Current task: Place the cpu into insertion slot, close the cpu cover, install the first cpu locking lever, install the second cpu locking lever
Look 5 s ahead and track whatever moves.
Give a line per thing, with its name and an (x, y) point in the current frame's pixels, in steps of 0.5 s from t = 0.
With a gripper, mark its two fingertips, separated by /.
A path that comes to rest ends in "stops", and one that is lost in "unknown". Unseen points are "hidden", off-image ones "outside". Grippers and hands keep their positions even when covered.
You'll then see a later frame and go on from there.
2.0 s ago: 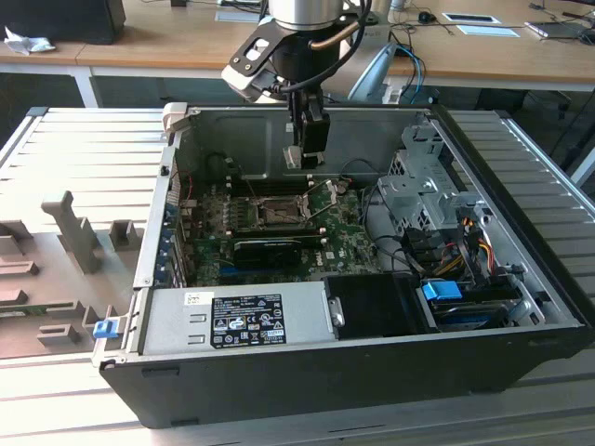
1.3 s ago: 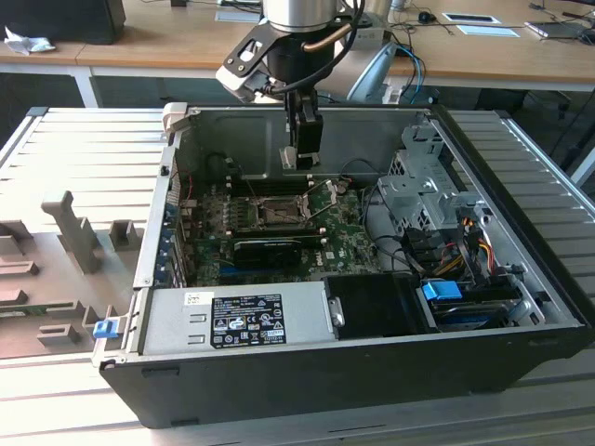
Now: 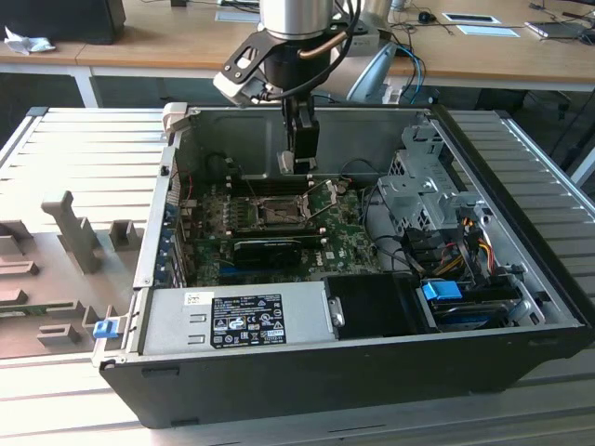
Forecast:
silver CPU chip: (297, 162) (296, 163) (296, 165) (296, 166) (295, 167) (295, 168) (295, 170) (295, 171) (294, 173) (294, 177) (293, 181)
gripper: (302, 182)/(296, 161) (302, 183)/(296, 163) (301, 185)/(296, 165) (301, 186)/(295, 166) (301, 187)/(295, 167) (301, 188)/(295, 168) (301, 189)/(295, 169) (301, 191)/(295, 170) (300, 193)/(295, 173) (299, 197)/(296, 176) (298, 200)/(295, 179)

